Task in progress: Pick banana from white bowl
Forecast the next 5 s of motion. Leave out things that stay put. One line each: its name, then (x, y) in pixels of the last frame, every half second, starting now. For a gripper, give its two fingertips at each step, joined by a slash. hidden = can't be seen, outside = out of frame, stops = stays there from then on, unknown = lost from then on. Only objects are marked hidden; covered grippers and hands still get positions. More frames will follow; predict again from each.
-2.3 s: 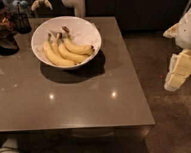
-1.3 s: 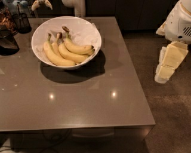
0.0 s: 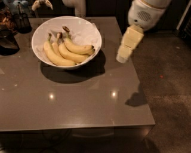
robot gripper: (121, 61)/(130, 20) (106, 55)/(119, 19) (92, 50)/(107, 17) (84, 50)/(102, 20) (76, 50)/(97, 23) (70, 49)/(91, 26) (70, 49)/(86, 29) (69, 48)/(83, 31) (69, 48)/(82, 33) (70, 48)/(81, 35) (72, 48)/(81, 38)

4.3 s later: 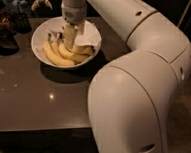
yellow banana with long stem: (76, 47) (76, 47) (76, 47) (76, 47) (75, 47) (75, 46) (75, 44) (74, 41) (75, 40) (74, 40) (78, 40)
robot gripper: (70, 48)/(81, 34) (71, 48)/(81, 37) (72, 49)/(81, 39) (71, 51)/(80, 41) (71, 52)/(79, 43) (71, 52)/(78, 45) (71, 51)/(77, 44) (72, 48)/(77, 41) (72, 47)/(77, 40) (72, 47)/(77, 40) (75, 48)/(80, 41)

